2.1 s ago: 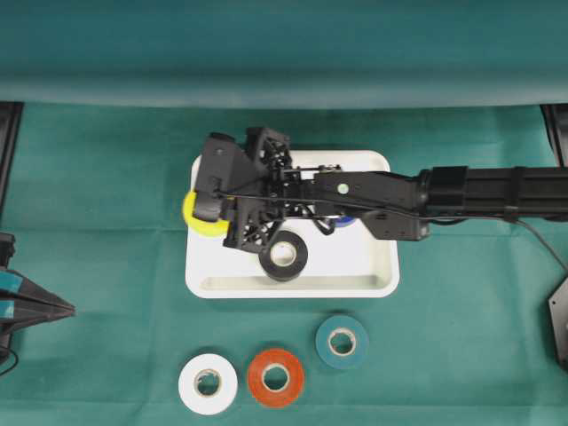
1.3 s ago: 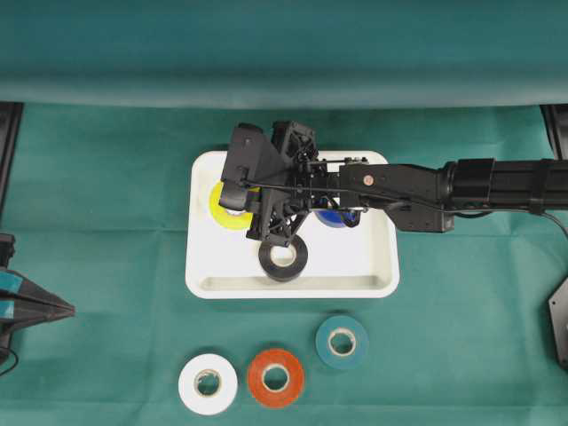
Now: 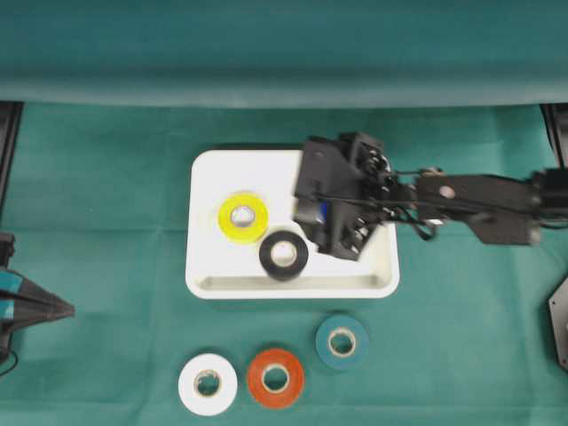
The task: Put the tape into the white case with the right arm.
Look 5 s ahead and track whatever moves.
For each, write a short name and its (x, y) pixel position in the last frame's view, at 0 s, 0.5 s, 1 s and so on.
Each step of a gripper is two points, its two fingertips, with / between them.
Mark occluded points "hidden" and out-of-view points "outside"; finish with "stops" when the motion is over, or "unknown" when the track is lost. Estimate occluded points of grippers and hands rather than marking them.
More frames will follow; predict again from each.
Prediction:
right gripper: (303, 167)/(300, 224) (383, 196)/(376, 247) (430, 214)/(421, 261) (459, 232)/(452, 279) (454, 282)/(459, 332) (452, 295)/(460, 345) (424, 308)/(435, 357) (371, 319)/(383, 369) (341, 325)/(353, 374) (335, 331)/(348, 376) (333, 335)/(345, 372)

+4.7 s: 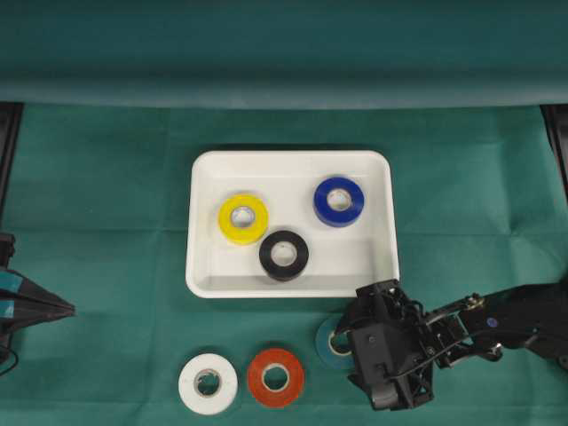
teal tape roll: (342, 342) (340, 339) (340, 336) (339, 333) (341, 327) (345, 284) (348, 247) stops
right gripper: (334, 334)/(347, 377) (332, 336)/(343, 369) (333, 339)/(342, 365) (336, 342)/(342, 364) (338, 337)/(343, 358) (341, 292)/(345, 312) (343, 255)/(345, 275) (345, 242)/(344, 275) (356, 228)/(353, 278) (400, 233)/(399, 283) (446, 243)/(443, 289)

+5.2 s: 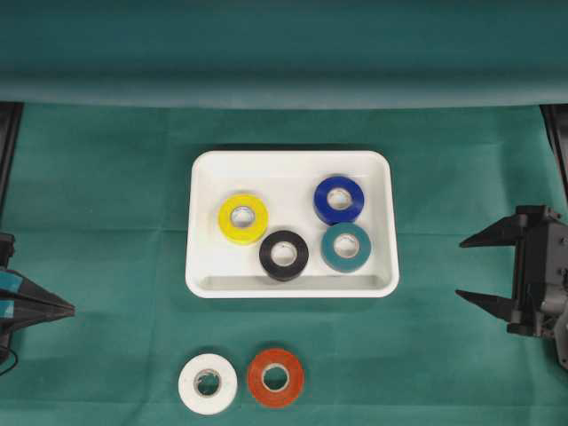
right gripper: (459, 245)/(455, 291) (457, 281)/(462, 330) (454, 311)/(464, 361) (411, 324)/(422, 373) (341, 342)/(354, 390) (293, 355)/(305, 404) (279, 363)/(292, 411) (269, 370)/(283, 417) (269, 374)/(280, 411) (268, 378)/(276, 405) (273, 381)/(280, 405)

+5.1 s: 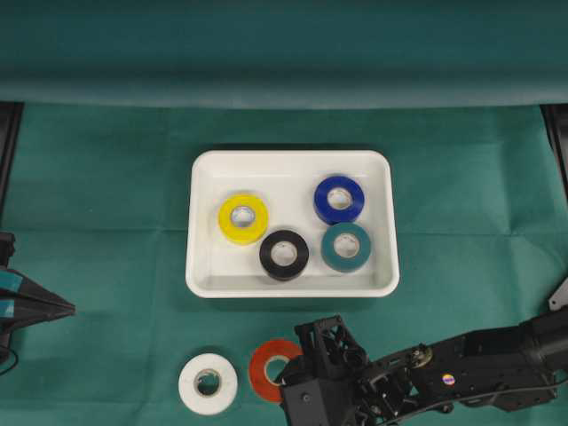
red tape roll: (279, 370) (279, 335) (282, 244) (290, 205) stops
right gripper: (274, 382)/(280, 405) (274, 345)/(279, 368) (276, 252)/(278, 273) (284, 213)/(286, 234) (286, 199)/(289, 230) (297, 184)/(298, 234) (362, 200)/(360, 249) (416, 216)/(410, 262) (426, 246)/(423, 294) (428, 290)/(434, 341) (422, 300)/(429, 350)

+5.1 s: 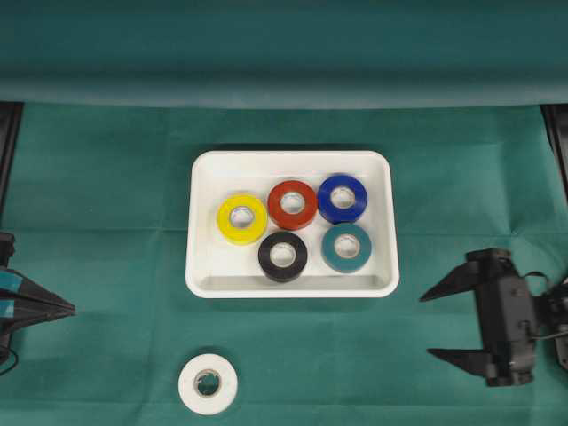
white tape roll: (208, 384) (208, 384) (208, 384) (208, 384) (208, 384) (208, 384) (209, 382) (203, 372) (203, 352) (214, 295) (229, 253)
right gripper: (420, 300)/(427, 351) (335, 331)/(346, 382) (265, 351)/(275, 403) (216, 371)/(229, 420) (198, 382)/(212, 424) (197, 384)/(210, 422) (199, 384)/(208, 415) (200, 377)/(207, 403) (201, 359)/(207, 384) (210, 301)/(214, 325) (222, 259)/(225, 281)

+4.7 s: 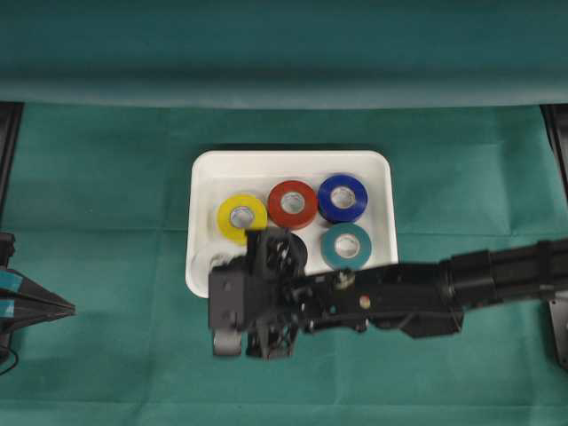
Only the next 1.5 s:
white tape roll: (219, 269) (234, 245) (229, 256) (229, 258)
right gripper: (214, 275)/(217, 297) (226, 251)/(229, 273) (225, 242)/(229, 282) (251, 233)/(254, 288)

